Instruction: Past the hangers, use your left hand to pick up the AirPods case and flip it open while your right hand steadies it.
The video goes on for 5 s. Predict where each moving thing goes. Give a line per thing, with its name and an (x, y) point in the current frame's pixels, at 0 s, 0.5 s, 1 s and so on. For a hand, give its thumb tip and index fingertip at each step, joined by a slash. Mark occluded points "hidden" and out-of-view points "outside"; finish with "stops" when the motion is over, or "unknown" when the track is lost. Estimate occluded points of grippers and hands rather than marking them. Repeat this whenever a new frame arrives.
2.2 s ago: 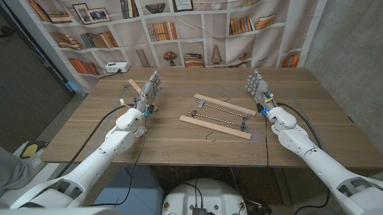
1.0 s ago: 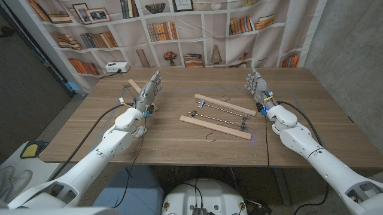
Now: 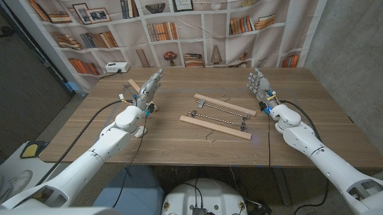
left robot hand: (162, 69)/(161, 75) (163, 71)/(160, 74) (164, 73)/(159, 73) (165, 73)/(158, 73) (165, 74)/(157, 73) (165, 76)/(156, 73) (165, 77)/(154, 73) (167, 81)/(154, 75) (165, 82)/(151, 74) (163, 84)/(149, 74) (162, 86)/(148, 73)
right robot hand: (256, 67)/(251, 74) (254, 68)/(249, 74) (253, 69)/(248, 75) (252, 69)/(247, 75) stops

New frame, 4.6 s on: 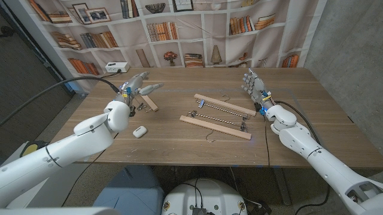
left robot hand: (163, 85)/(148, 73) (162, 86)/(148, 73) (162, 89)/(148, 75) (162, 91)/(149, 76) (162, 93)/(150, 77) (163, 96)/(153, 77) (165, 98)/(156, 77) (163, 99)/(156, 75) (159, 100)/(156, 75) (156, 103)/(155, 77) (154, 106)/(153, 79)

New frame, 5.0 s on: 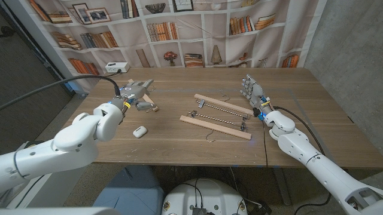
left robot hand: (154, 106)/(153, 79) (153, 108)/(151, 82) (150, 112)/(149, 85) (148, 115)/(147, 88) (147, 117)/(146, 91) (146, 118)/(145, 92) (145, 120)/(144, 93) (144, 121)/(142, 94) (144, 123)/(142, 97) (144, 125)/(142, 100) (145, 127)/(143, 102)

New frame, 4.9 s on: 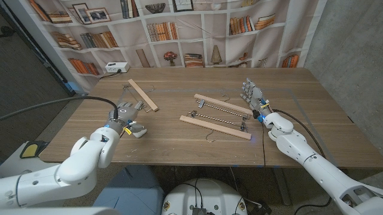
left robot hand: (145, 127)/(142, 102) (145, 128)/(143, 103) (145, 129)/(143, 104) (145, 129)/(144, 106) (145, 129)/(144, 108) (145, 129)/(144, 109) (145, 128)/(143, 109) (145, 128)/(142, 110) stops

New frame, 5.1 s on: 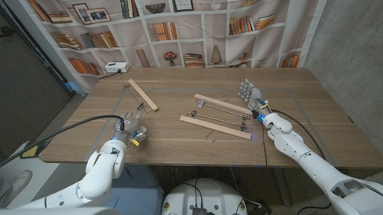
white AirPods case: (140, 132) (140, 132) hidden hidden hidden hidden hidden hidden hidden hidden (150, 116)
left robot hand: (144, 128)/(140, 112) (144, 128)/(140, 112) (144, 128)/(141, 113) (144, 127)/(141, 113) (144, 127)/(142, 114) (144, 127)/(143, 114) (145, 126)/(145, 113) (146, 126)/(147, 112) (148, 125)/(148, 110) (148, 120)/(148, 106) (151, 114)/(150, 101)

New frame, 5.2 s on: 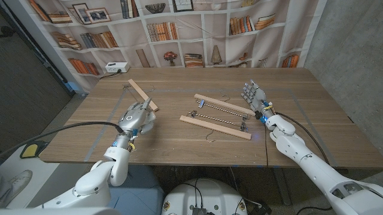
white AirPods case: (150, 116) (155, 109) (160, 104) (168, 100) (176, 95) (183, 91) (187, 89) (189, 86) (190, 82) (188, 79) (185, 77)
left robot hand: (152, 112)/(150, 99) (157, 105)/(155, 91) (162, 99)/(161, 85) (169, 94)/(167, 80) (177, 89)/(172, 74) (183, 86)/(178, 71) (187, 82)/(181, 68) (189, 78)/(182, 65) (189, 75)/(181, 63) (186, 72)/(178, 62) (182, 70)/(174, 61)
right robot hand: (251, 80)/(246, 84) (253, 79)/(247, 84) (255, 79)/(249, 83) (257, 79)/(250, 82) (259, 77)/(252, 81) (261, 75)/(253, 78) (262, 73)/(254, 75) (263, 71)/(255, 73) (264, 71)/(256, 73) (264, 72)/(255, 74) (262, 73)/(253, 74)

